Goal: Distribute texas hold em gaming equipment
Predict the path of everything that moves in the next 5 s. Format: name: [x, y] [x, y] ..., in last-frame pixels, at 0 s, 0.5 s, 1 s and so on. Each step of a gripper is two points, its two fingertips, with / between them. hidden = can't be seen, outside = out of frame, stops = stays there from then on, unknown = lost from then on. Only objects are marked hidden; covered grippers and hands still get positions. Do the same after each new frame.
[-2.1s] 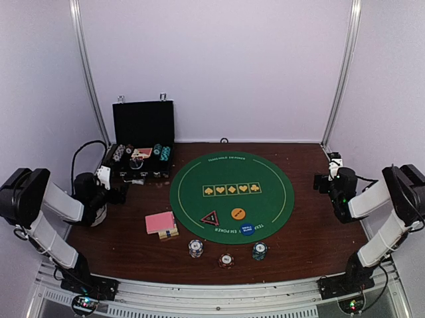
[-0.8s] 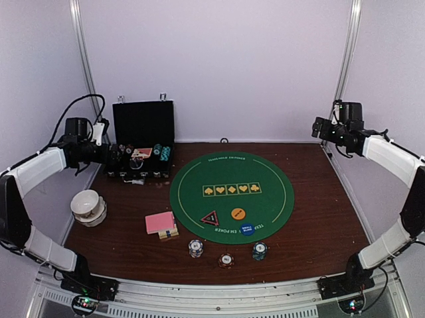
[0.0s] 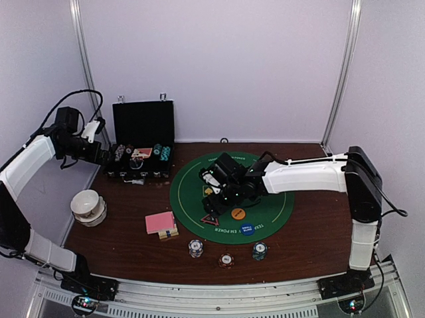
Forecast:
red and black triangular marker: [211, 219] [211, 219] [211, 219] [205, 216] [194, 206] [185, 195] stops
orange big blind button: [238, 214] [238, 214] [238, 214] [238, 214] [238, 214] [238, 214] [238, 214] hidden hidden [236, 195] [233, 174]
robot's left gripper: [96, 152]/[115, 157] [97, 156]/[116, 160] [98, 154]/[116, 158] [98, 154]/[117, 158] [99, 154]/[117, 158] stops
robot's right gripper: [206, 210]/[223, 198] [207, 217]/[219, 209] [210, 227]/[220, 219] [210, 224]/[215, 220] [200, 212]/[202, 210] [189, 202]/[194, 198] [205, 206]/[222, 196] [233, 224]/[252, 215] [237, 217]/[249, 214] [235, 212]/[243, 210] [231, 188]/[237, 187]

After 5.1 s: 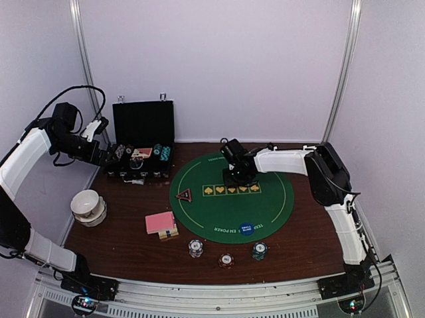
blue small blind button: [247, 229] [247, 229] [247, 229] [247, 229] hidden hidden [267, 224] stops
robot's left gripper: [101, 156]/[118, 160] [101, 156]/[118, 160] [101, 157]/[118, 161] [101, 160]/[117, 164] [102, 159]/[117, 164] [102, 158]/[117, 163] [102, 158]/[118, 163] [108, 160]/[121, 169] [109, 169]/[121, 177] stops
robot's right gripper: [230, 182]/[236, 182] [232, 171]/[237, 171] [228, 183]/[243, 180] [228, 225]/[242, 216] [238, 231]/[250, 223] [255, 227]/[264, 222] [260, 225]/[273, 218] [229, 199]/[247, 193] [194, 230]/[211, 211] [189, 251]/[202, 231] [190, 254]/[200, 237]

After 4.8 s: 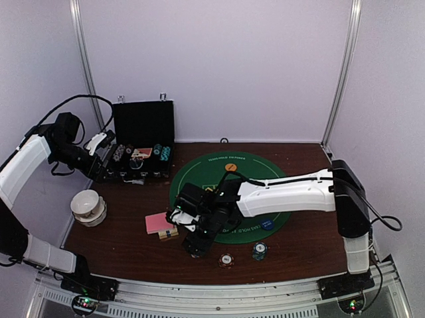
robot's right gripper: [189, 253]/[200, 234] [191, 253]/[199, 238] [190, 252]/[198, 239] [191, 254]/[198, 242] [192, 253]/[197, 243] [190, 237]/[195, 227] [224, 167]/[233, 163] [238, 171]/[246, 168] [235, 174]/[250, 169] [217, 182]/[233, 173] [186, 243]/[201, 224]

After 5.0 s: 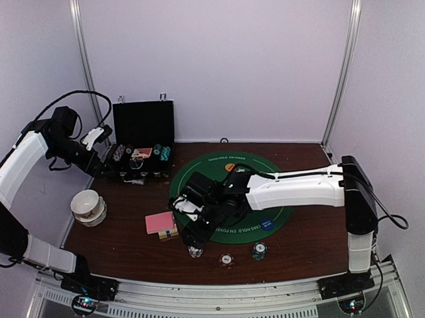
robot's right gripper: [186, 243]/[201, 224] [189, 254]/[200, 237] [190, 255]/[198, 242] [191, 253]/[197, 244] [187, 242]/[193, 233] [190, 203]/[198, 197] [191, 210]/[199, 204] [189, 212]/[201, 203] [187, 224]/[202, 211] [186, 250]/[198, 234] [189, 256]/[198, 243]

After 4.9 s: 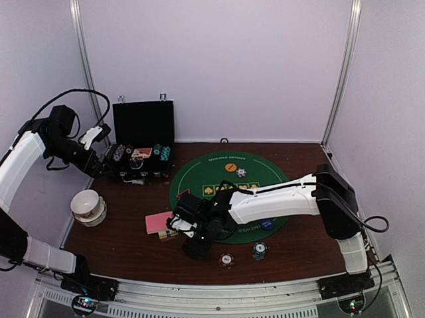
robot's right gripper: [189, 256]/[198, 242] [190, 256]/[198, 244] [192, 256]/[197, 247] [194, 254]/[199, 245] [211, 231]/[219, 222] [245, 232]/[253, 226] [245, 229]/[253, 223] [244, 226]/[257, 217] [244, 241]/[260, 226] [249, 250]/[265, 236] [252, 252]/[265, 240]

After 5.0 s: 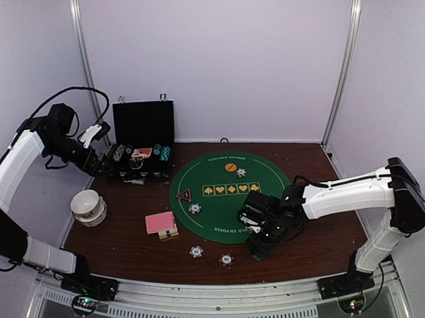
robot's right gripper: [252, 253]/[265, 241] [254, 252]/[263, 244] [253, 253]/[265, 242] [255, 252]/[264, 243] [257, 251]/[265, 244] [250, 228]/[259, 220] [244, 168]/[253, 165] [246, 162]/[255, 161] [251, 169]/[259, 168] [248, 166]/[256, 165] [245, 164]/[258, 164]

